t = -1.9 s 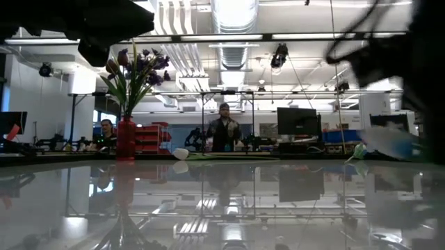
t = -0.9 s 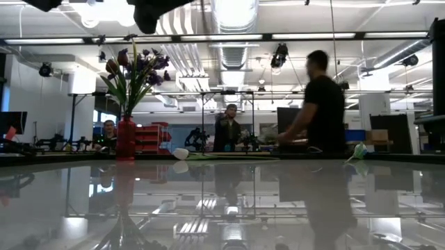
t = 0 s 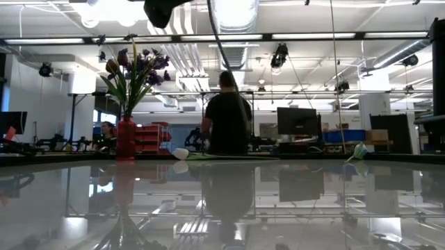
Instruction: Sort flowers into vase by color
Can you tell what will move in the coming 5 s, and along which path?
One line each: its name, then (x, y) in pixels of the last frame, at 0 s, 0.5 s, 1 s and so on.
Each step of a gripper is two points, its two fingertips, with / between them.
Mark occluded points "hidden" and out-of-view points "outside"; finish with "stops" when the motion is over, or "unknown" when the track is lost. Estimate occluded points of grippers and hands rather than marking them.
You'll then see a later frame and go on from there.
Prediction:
flower with long curved stem: (214, 31) (213, 35) (213, 35) (208, 45) hidden hidden hidden hidden hidden hidden hidden

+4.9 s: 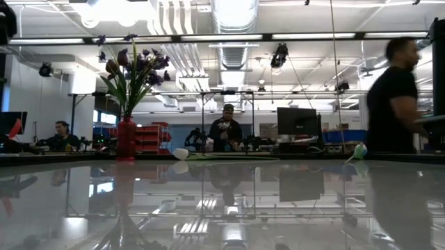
pale flower with light green leaves: (359, 152) (359, 152) (359, 152) (359, 152) (359, 152) (359, 152) (359, 152) (358, 154) (324, 121) (270, 65) (242, 38)
robot's left gripper: outside outside outside outside outside (118, 12)/(123, 6) outside outside outside (154, 19)/outside outside
robot's right gripper: outside (264, 14)/(269, 32) (265, 20)/(270, 38) (308, 110)/(313, 107) (333, 151)/(355, 146) (336, 147)/(358, 146) (348, 153)/(362, 153) (355, 160)/(356, 160) (302, 117)/(302, 117) (241, 16)/(241, 17) outside

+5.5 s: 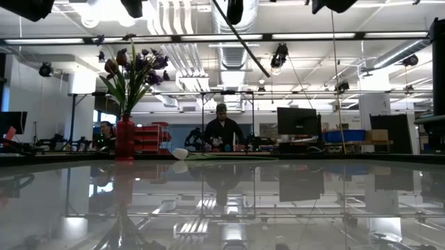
robot's left gripper: outside outside outside outside outside outside outside outside outside outside (55, 12)/outside
robot's right gripper: outside outside outside outside outside outside outside outside (190, 20)/(198, 33) (233, 119)/(243, 121) (221, 155)/(228, 155)

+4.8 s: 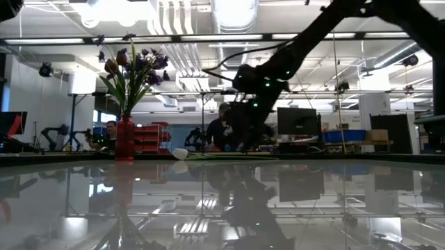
white tulip with green stem: (216, 156) (214, 157) (214, 157) (217, 156) (217, 145) (213, 89) (209, 33) (234, 17) (266, 10) (263, 29) hidden
robot's left gripper: outside (63, 32)/(62, 20) (64, 33)/(62, 22) (68, 32)/(67, 21) (68, 33)/(66, 22) (82, 19)/(83, 6) (105, 29)/(113, 14) (187, 38)/(195, 21) outside outside outside
robot's right gripper: (232, 150)/(240, 151) (208, 155)/(214, 154) (209, 162)/(214, 161) (216, 145)/(219, 145) (221, 163)/(223, 162) (221, 160)/(222, 160) (221, 68)/(221, 68) outside outside outside outside

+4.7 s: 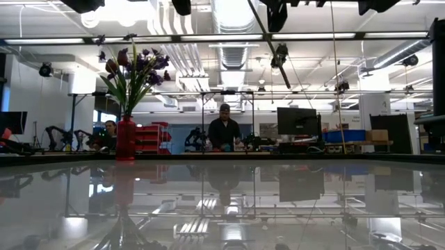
robot's left gripper: outside outside outside outside outside outside outside outside outside (32, 55)/(28, 49) (121, 49)/(119, 43)
robot's right gripper: outside outside outside outside outside outside outside outside outside outside/(245, 5) (233, 12)/(238, 36)

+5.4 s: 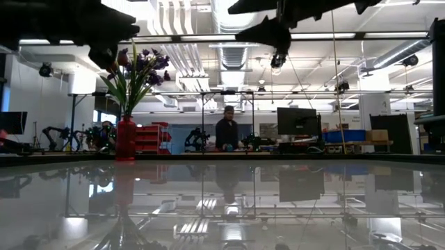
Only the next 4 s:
robot's left gripper: (138, 28)/(135, 21) (124, 32)/(121, 26) (112, 38)/(109, 32) (111, 48)/(108, 42) (114, 55)/(111, 50) (113, 67)/(110, 62) (115, 77)/(112, 73) (116, 85)/(113, 81) (116, 89)/(113, 85)
robot's right gripper: (230, 12)/(236, 36) (256, 6)/(257, 20) (286, 18)/(285, 18) (332, 23)/(332, 23) (371, 23)/(371, 24) (369, 50)/(369, 51) (359, 85)/(359, 86) (362, 102)/(361, 102) (361, 101)/(361, 101)

